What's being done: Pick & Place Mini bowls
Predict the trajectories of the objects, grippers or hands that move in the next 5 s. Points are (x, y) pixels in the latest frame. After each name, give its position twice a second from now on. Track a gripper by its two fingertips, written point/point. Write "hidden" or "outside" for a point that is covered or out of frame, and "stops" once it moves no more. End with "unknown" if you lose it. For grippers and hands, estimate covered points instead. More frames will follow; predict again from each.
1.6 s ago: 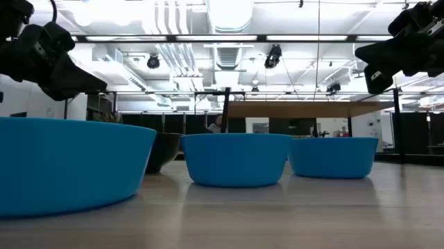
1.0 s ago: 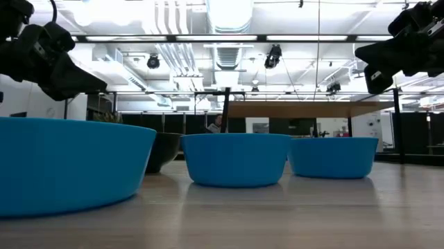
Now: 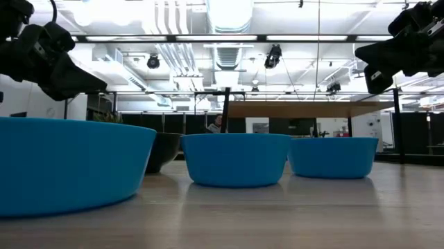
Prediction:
blue bowl: (332, 158) (332, 158) (332, 158) (332, 158) (332, 158) (332, 158) (332, 158) (332, 158) (332, 158) (334, 158) (315, 105)
robot's right gripper: (357, 53)/(357, 53) (357, 52)/(357, 52) (357, 40)/(356, 40) (347, 76)/(347, 76) (342, 83)/(342, 83) (322, 83)/(322, 84) (330, 112)/(338, 117) (335, 135)/(341, 137) (334, 147)/(339, 148) (339, 152)/(339, 152) (321, 95)/(321, 95)

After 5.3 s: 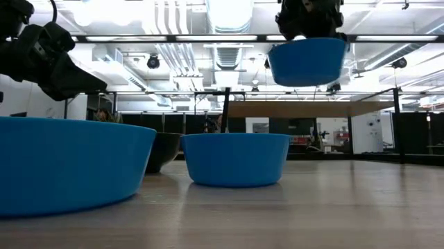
blue bowl: (307, 62) (317, 72) (327, 85) (325, 93) stops
robot's right gripper: (316, 68)/(316, 68) (329, 67)/(329, 67) (347, 80)/(347, 80) (341, 91)/(341, 91) (341, 95)/(341, 95) (339, 94)/(344, 95) (336, 83)/(348, 86) (331, 61)/(340, 67) (336, 25)/(340, 36) (374, 4)/(365, 21) outside/(443, 46)

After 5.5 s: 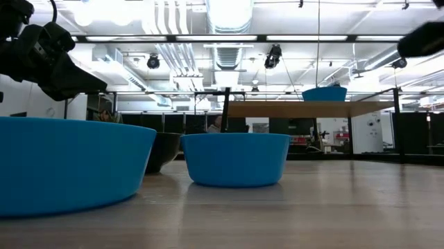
black bowl: hidden hidden hidden hidden hidden (320, 19) (284, 51) (262, 75) (257, 89) stops
robot's right gripper: outside outside outside outside outside (356, 36)/(356, 37) (296, 59)/(296, 59) (274, 77)/(274, 77) (275, 88)/(275, 88) (275, 91)/(276, 91) (274, 91)/(278, 92)

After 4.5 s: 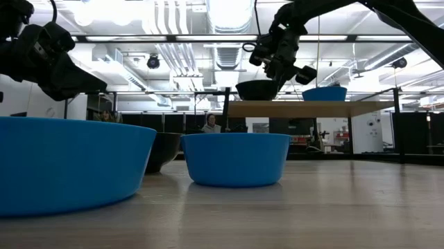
blue bowl: (235, 160) (235, 160) (235, 160) (235, 160) (235, 160) (235, 160) (235, 160) (235, 160) (235, 160) (246, 136) (256, 60)
robot's right gripper: (275, 91)/(276, 91) (274, 91)/(278, 92) (274, 77)/(282, 81) (270, 43)/(276, 49) (245, 32)/(250, 41) (232, 86)/(233, 93) (227, 115)/(227, 120) (228, 132)/(228, 137) (243, 156)/(243, 158) (244, 143)/(244, 143) (258, 69)/(258, 69)

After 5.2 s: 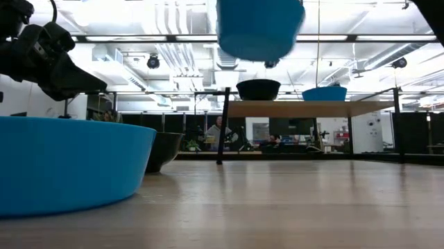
blue bowl: (259, 26) (267, 26) (283, 45) (302, 59) (317, 67) (325, 75) (325, 77) (326, 79) (324, 82) (322, 86) (322, 92)
robot's right gripper: (262, 49)/(262, 49) (282, 39)/(282, 39) (297, 51)/(297, 51) (317, 61)/(317, 61) (343, 74)/(343, 74) (341, 76)/(341, 76) (343, 79)/(343, 79) (343, 80)/(343, 80) (341, 83)/(341, 83) (338, 87)/(338, 87) (333, 84)/(343, 86)

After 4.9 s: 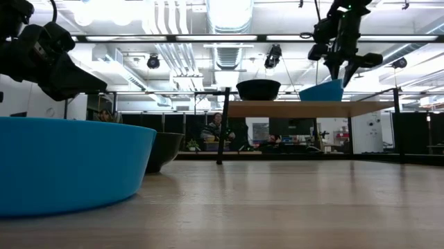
robot's right gripper: (334, 86)/(342, 88) (331, 77)/(341, 80) (324, 69)/(333, 73) (326, 73)/(327, 73) (332, 82)/(332, 82) (329, 78)/(329, 78) (308, 55)/(308, 55) (300, 44)/(300, 44) (305, 30)/(305, 30) outside outside

